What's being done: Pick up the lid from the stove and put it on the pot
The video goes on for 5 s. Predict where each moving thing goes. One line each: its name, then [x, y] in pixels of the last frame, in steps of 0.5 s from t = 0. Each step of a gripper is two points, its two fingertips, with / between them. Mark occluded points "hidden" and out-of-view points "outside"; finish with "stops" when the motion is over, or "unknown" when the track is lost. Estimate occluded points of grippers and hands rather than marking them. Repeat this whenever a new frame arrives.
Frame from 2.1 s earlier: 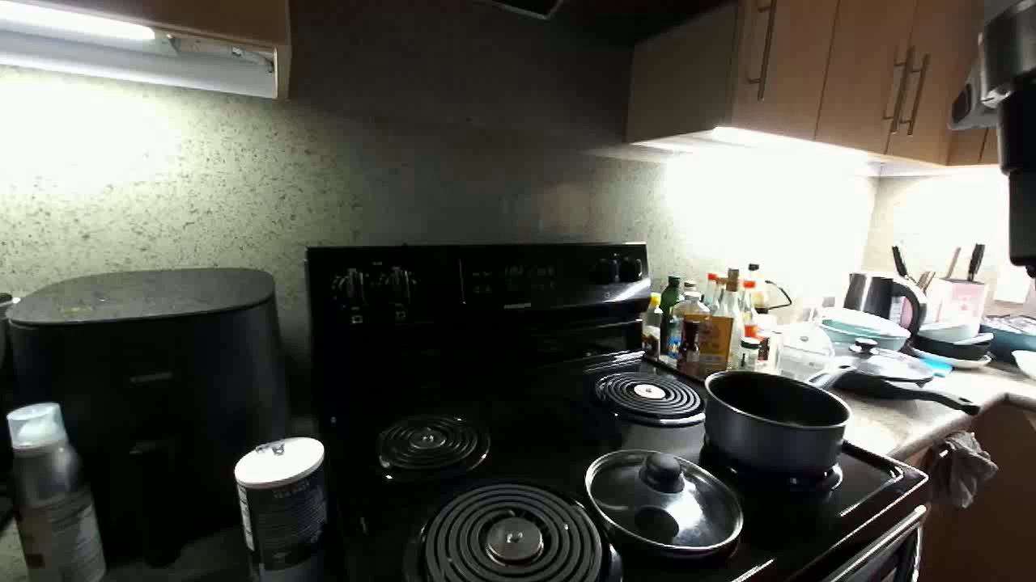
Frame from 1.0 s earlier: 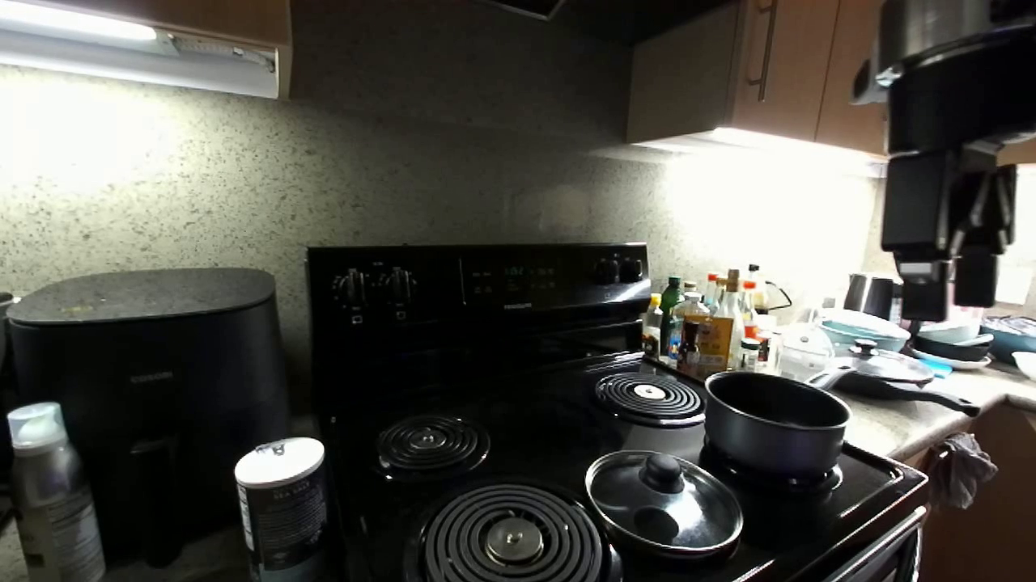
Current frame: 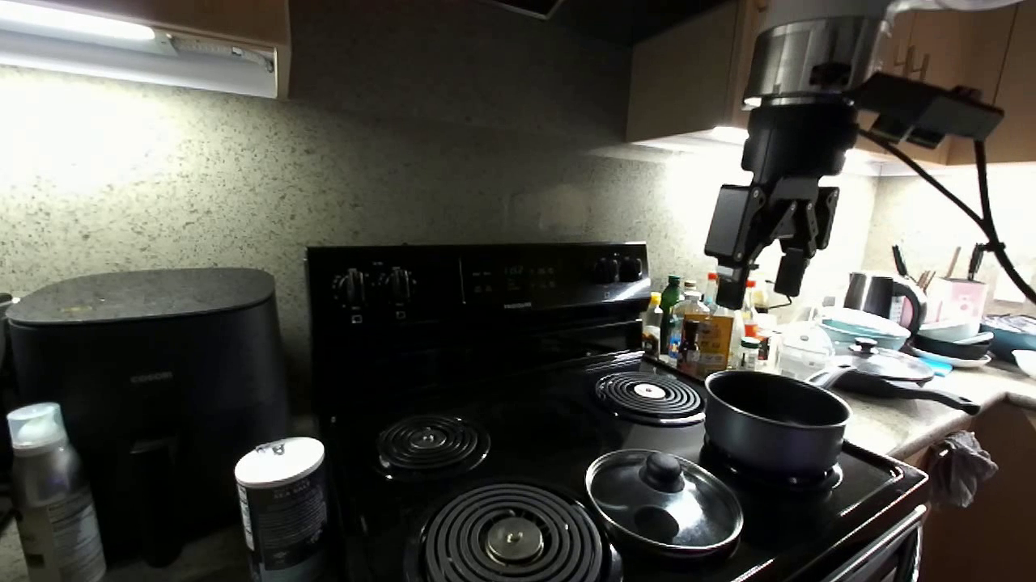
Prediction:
gripper: [785, 295]/[731, 308] [780, 346]/[725, 358] [775, 359]/[720, 372] [749, 404]/[695, 417] [744, 409]/[690, 422] [737, 448]/[685, 466] [724, 460]/[673, 478] [704, 460]/[654, 479] [705, 461]/[655, 481] [702, 460]/[652, 478] [691, 456]/[641, 473]

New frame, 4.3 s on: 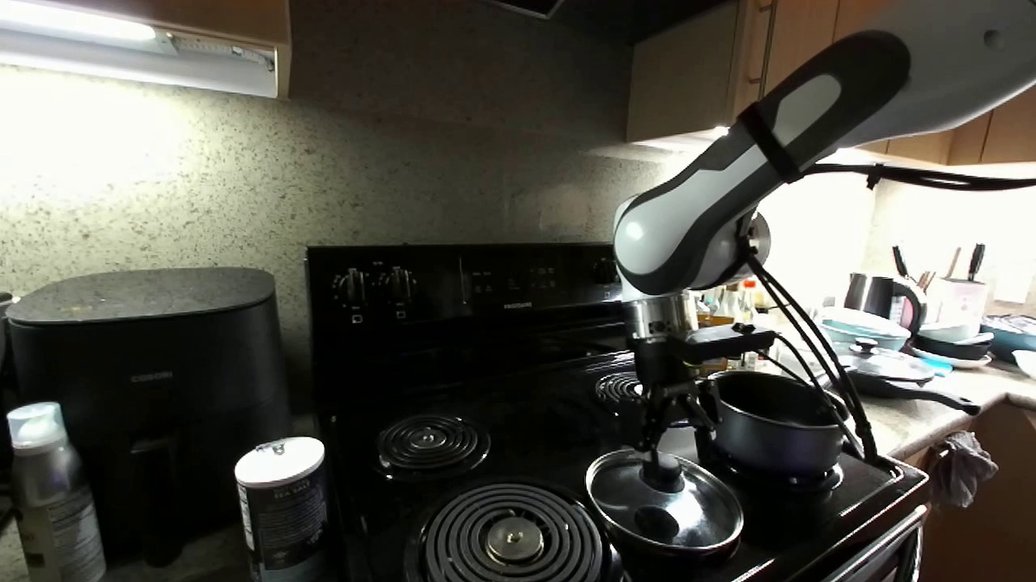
gripper: [706, 462]/[656, 481] [693, 455]/[644, 473] [691, 457]/[642, 474] [687, 465]/[651, 478] [693, 460]/[647, 476] [694, 459]/[645, 477] [693, 463]/[643, 481] [686, 471]/[651, 485] [679, 471]/[654, 480] [676, 459]/[650, 469] [684, 457]/[658, 467]

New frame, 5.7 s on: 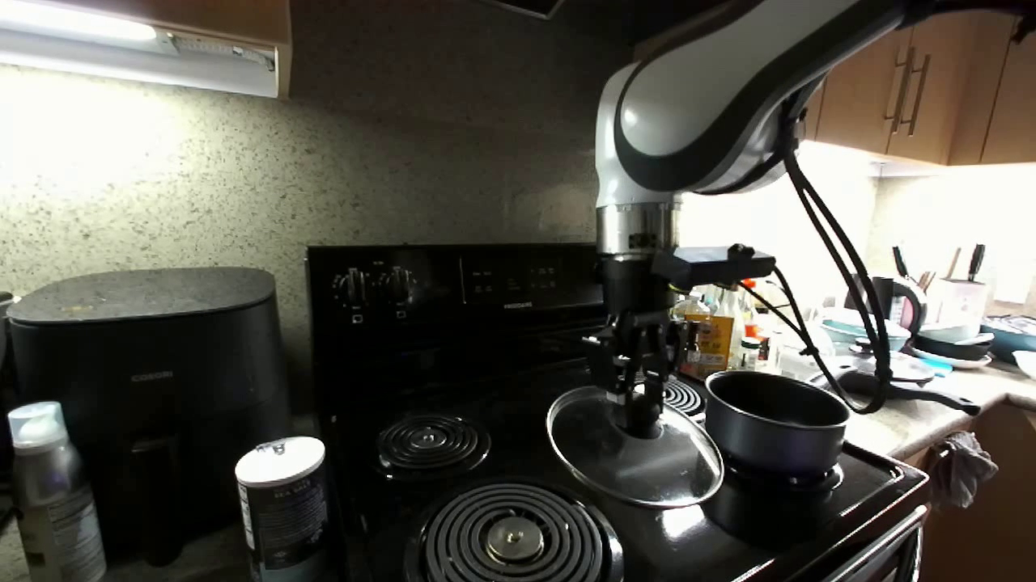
glass lid with black knob: [635, 446] [642, 430] [651, 411] [664, 383] [671, 382] [691, 372] [698, 372] [685, 367] [686, 360] [713, 352] [721, 355]
gripper: [652, 415]/[625, 425] [656, 407]/[628, 417] [670, 382]/[641, 389] [686, 358]/[655, 359] [688, 363]/[657, 363] [720, 352]/[689, 348] [729, 351]/[698, 346] [698, 359]/[666, 348] [697, 354]/[668, 340] [724, 344]/[695, 331] [738, 349]/[708, 335]

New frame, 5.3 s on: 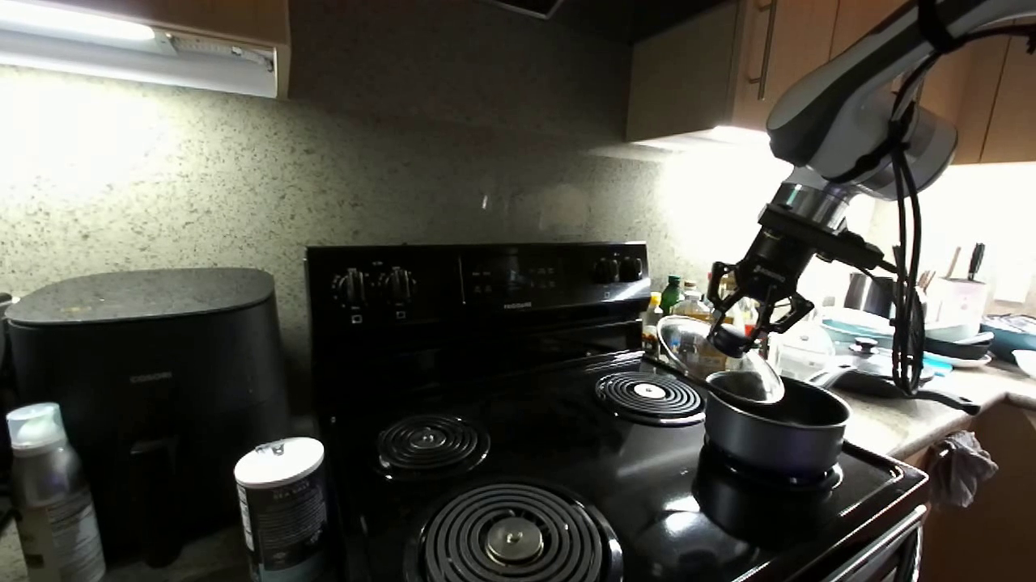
glass lid with black knob: [720, 359] [750, 356] [765, 368] [779, 378] [784, 385] [782, 387] [781, 391] stops
gripper: [742, 352]/[713, 338] [772, 349]/[742, 335] [775, 355]/[745, 341] [800, 369]/[769, 357] [805, 373]/[773, 361] [802, 378]/[769, 365] [798, 386]/[766, 374] [798, 386]/[766, 374] [808, 384]/[757, 365] [815, 381]/[752, 358] [812, 384]/[748, 361]

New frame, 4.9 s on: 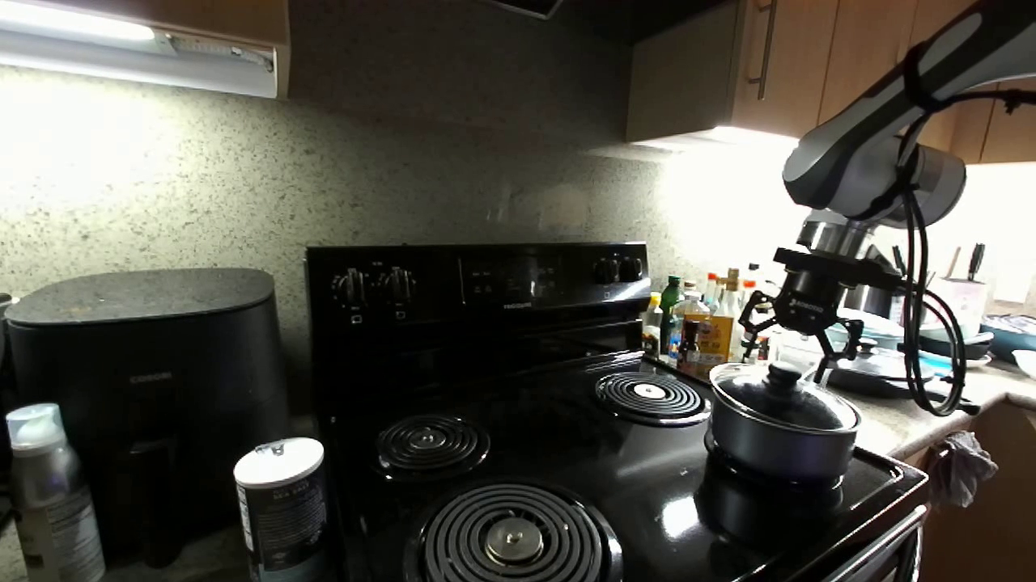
gripper: [814, 383]/[751, 360] [811, 387]/[746, 365] [802, 391]/[761, 377] [798, 391]/[767, 380] [804, 388]/[772, 379] [810, 391]/[776, 382] [812, 395]/[777, 387] [819, 393]/[767, 380] stops

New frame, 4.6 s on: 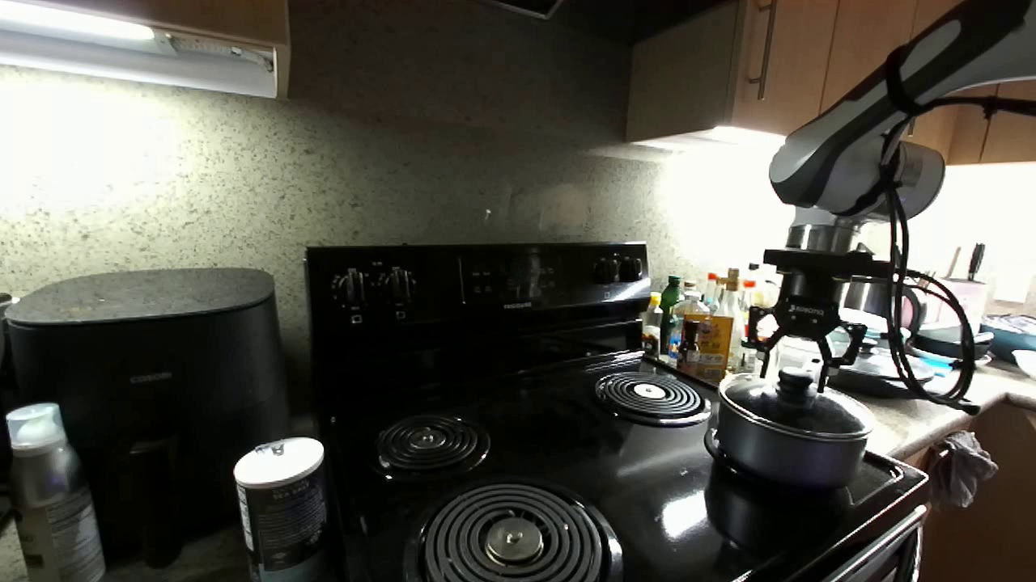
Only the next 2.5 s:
gripper: [819, 393]/[767, 380] [819, 393]/[767, 380] [819, 393]/[767, 380] [822, 392]/[764, 378] [831, 370]/[761, 353] [836, 360]/[766, 342]

